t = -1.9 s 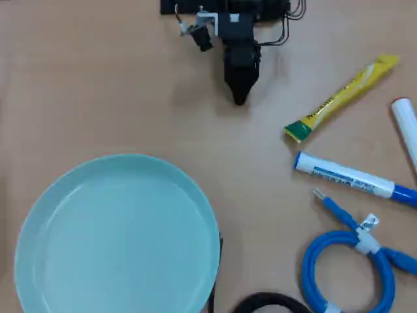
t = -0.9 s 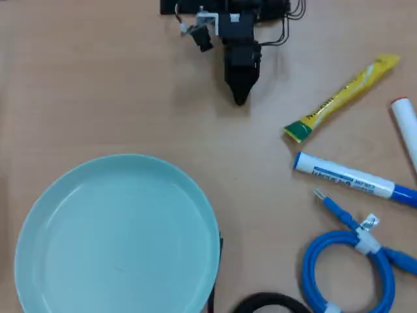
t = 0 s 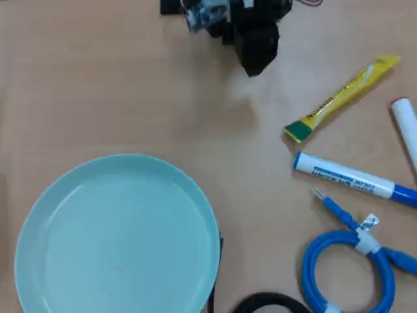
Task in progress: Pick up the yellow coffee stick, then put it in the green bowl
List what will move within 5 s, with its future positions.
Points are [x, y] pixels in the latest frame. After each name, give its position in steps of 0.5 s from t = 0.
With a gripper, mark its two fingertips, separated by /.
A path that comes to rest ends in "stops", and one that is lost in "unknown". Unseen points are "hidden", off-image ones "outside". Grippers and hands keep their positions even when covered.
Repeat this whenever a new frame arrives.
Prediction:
gripper: [254, 79]/[254, 79] [277, 65]/[277, 65] [316, 42]/[316, 42] [322, 54]/[310, 48] [337, 63]/[323, 57] [345, 78]/[331, 72] [359, 82]/[342, 77] [373, 99]/[344, 87] [369, 108]/[337, 92] [365, 114]/[338, 97] [343, 104]/[340, 102]

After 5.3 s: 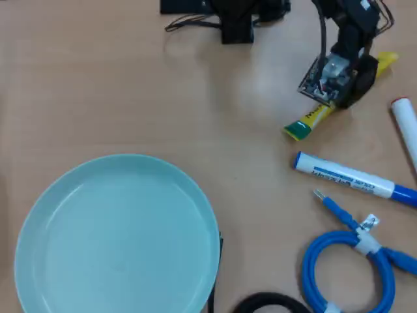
yellow coffee stick: [341, 96] [336, 94] [311, 92] [286, 91] [243, 104] [192, 138] [156, 171] [129, 196] [127, 211] [124, 228] [121, 250]
gripper: [344, 104]/[343, 103] [331, 102]/[330, 100] [318, 86]/[317, 85] [294, 101]/[293, 99] [235, 117]/[235, 116] [187, 148]/[188, 147] [152, 180]/[153, 178] [122, 201]/[123, 200] [121, 220]/[122, 219] [116, 227]/[122, 222] [109, 233]/[121, 221]

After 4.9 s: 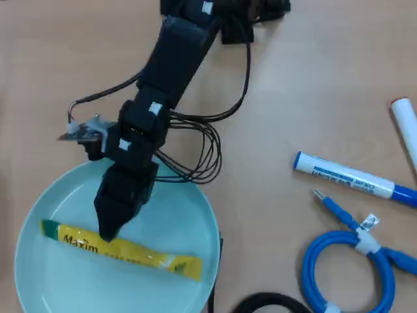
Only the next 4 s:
yellow coffee stick: [121, 250] [121, 250] [128, 240] stops
green bowl: [117, 256] [117, 256] [124, 246] stops
gripper: [109, 233]/[121, 221] [120, 229]/[131, 216] [176, 192]/[184, 175] [211, 146]/[215, 131] [229, 117]/[232, 104] [230, 107]/[233, 96] [233, 96]/[234, 94] stops

